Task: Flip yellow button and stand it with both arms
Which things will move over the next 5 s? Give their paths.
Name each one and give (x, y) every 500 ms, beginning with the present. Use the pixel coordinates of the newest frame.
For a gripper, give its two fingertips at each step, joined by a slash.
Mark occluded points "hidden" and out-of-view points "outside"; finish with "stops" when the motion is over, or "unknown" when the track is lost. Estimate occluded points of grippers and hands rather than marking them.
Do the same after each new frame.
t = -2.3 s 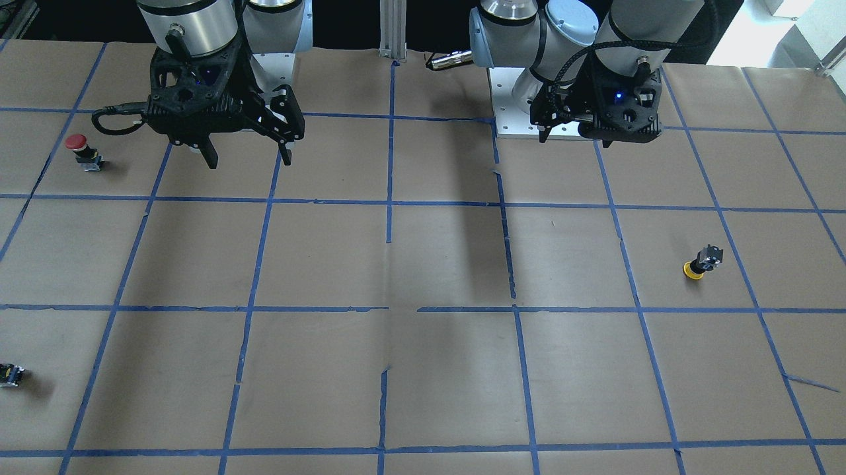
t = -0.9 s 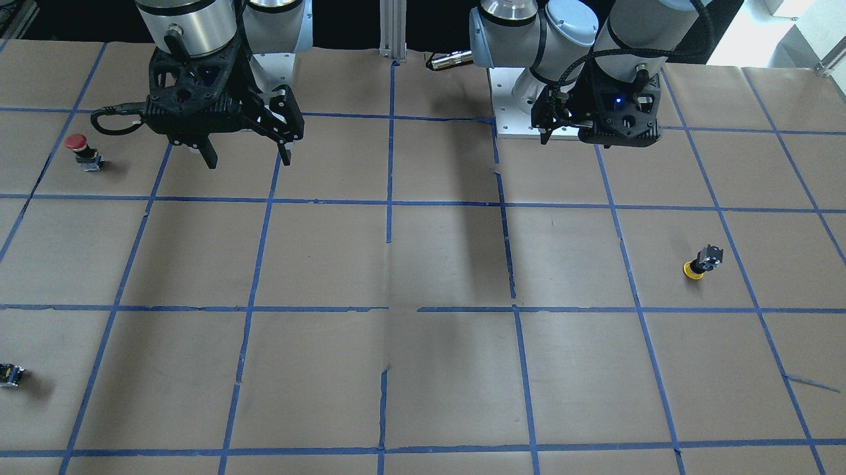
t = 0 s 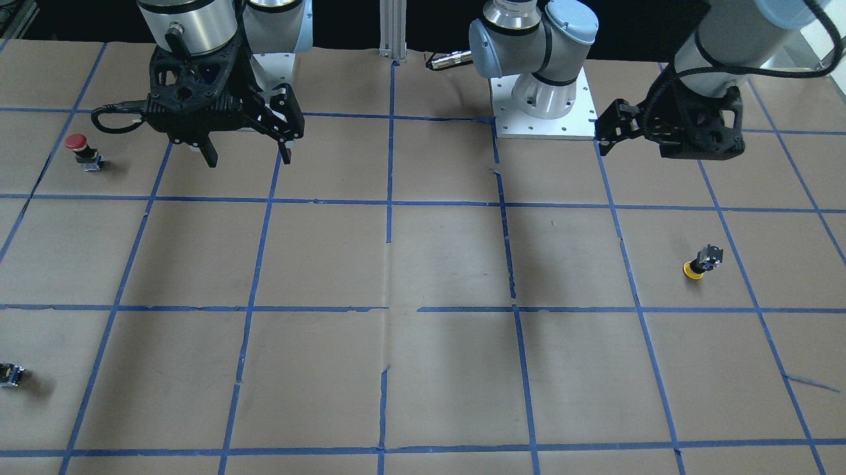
yellow push button: (703, 263) (703, 263) (703, 263) (703, 263) (703, 263) (703, 263) (702, 262) (701, 262) (669, 255) (606, 242) (516, 224)
robot's left gripper: (656, 153)/(601, 152) (707, 170)/(657, 165) (751, 194)/(701, 182) (748, 225)/(700, 210) (744, 241)/(696, 226) (734, 255)/(690, 241) (723, 257)/(687, 244) (711, 255)/(695, 249) (704, 259)/(688, 255) (627, 231)/(614, 230) (499, 205)/(491, 208)
robot's right gripper: (285, 161)/(218, 164) (286, 161)/(218, 164) (286, 161)/(219, 163) (286, 161)/(219, 163) (286, 160)/(219, 163) (285, 160)/(218, 163) (285, 160)/(218, 163) (285, 160)/(218, 162) (279, 162)/(212, 164) (216, 147)/(154, 142) (172, 125)/(135, 118)

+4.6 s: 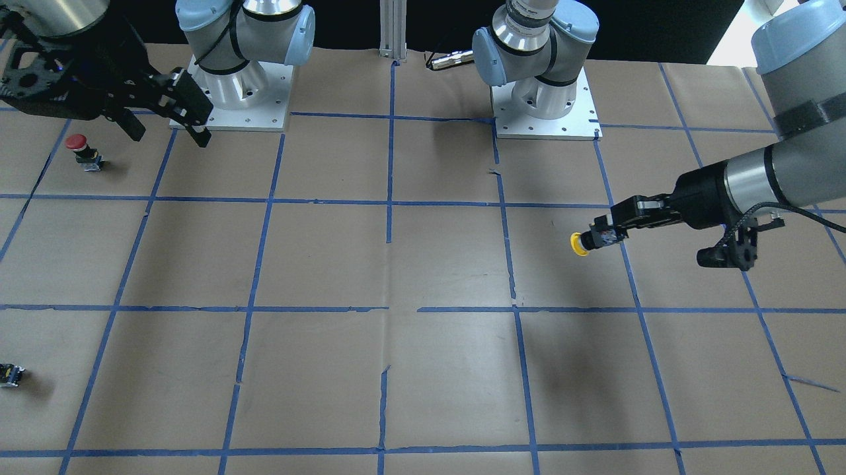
yellow push button: (598, 240) (502, 222) (407, 203) (345, 187) (332, 176) (327, 170) (325, 167) (325, 166) (307, 170) (286, 175) (230, 188)
robot's left gripper: (610, 227)/(597, 226) (481, 203)/(474, 205) (391, 185)/(388, 190) (351, 171)/(350, 178) (339, 161)/(339, 168) (334, 153)/(333, 160) (333, 152)/(332, 158) (333, 150)/(332, 156) (340, 141)/(339, 155) (360, 141)/(353, 158) (455, 183)/(435, 201)
robot's right gripper: (206, 143)/(146, 138) (171, 122)/(140, 115) (187, 102)/(189, 104) (236, 114)/(246, 113) (271, 158)/(279, 153) (306, 158)/(307, 155) (317, 160)/(317, 159) (319, 161)/(318, 161) (319, 161)/(318, 161) (302, 164)/(303, 164) (227, 189)/(220, 186)

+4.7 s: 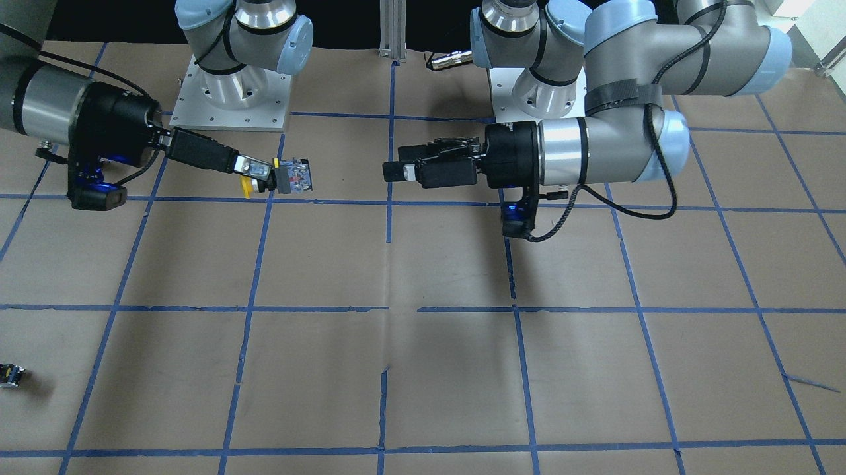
yellow push button: (278, 177) (194, 196) (110, 215) (39, 231) (41, 230) (46, 235) (51, 241) stops
robot's left gripper: (396, 156)/(382, 172) (502, 205)/(473, 222) (595, 208)/(542, 213) (612, 168)/(551, 165) (610, 162)/(550, 152) stops
robot's right gripper: (272, 173)/(271, 173) (191, 193)/(179, 188) (112, 203)/(92, 199) (48, 228)/(26, 229) (50, 225)/(28, 230) (46, 231)/(25, 236) (54, 233)/(28, 239) (50, 224)/outside (14, 216)/outside (26, 197)/outside (145, 179)/(75, 197)

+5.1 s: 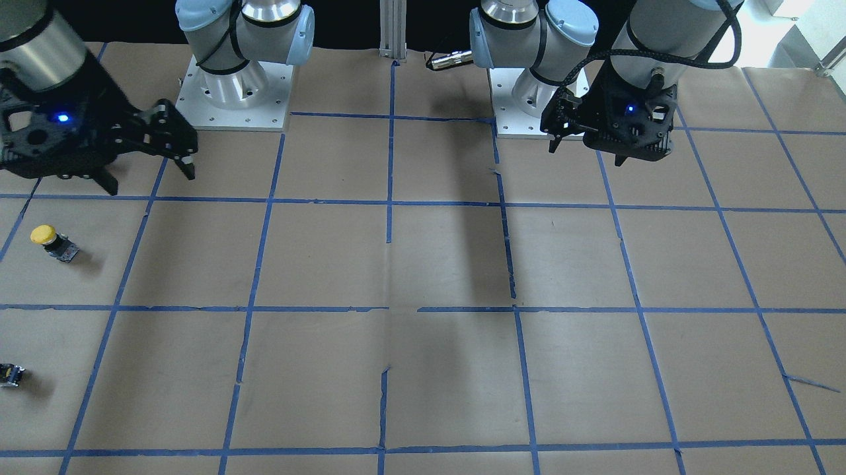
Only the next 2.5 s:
robot's right gripper: (187, 176)/(116, 190) (248, 172)/(178, 177) stops

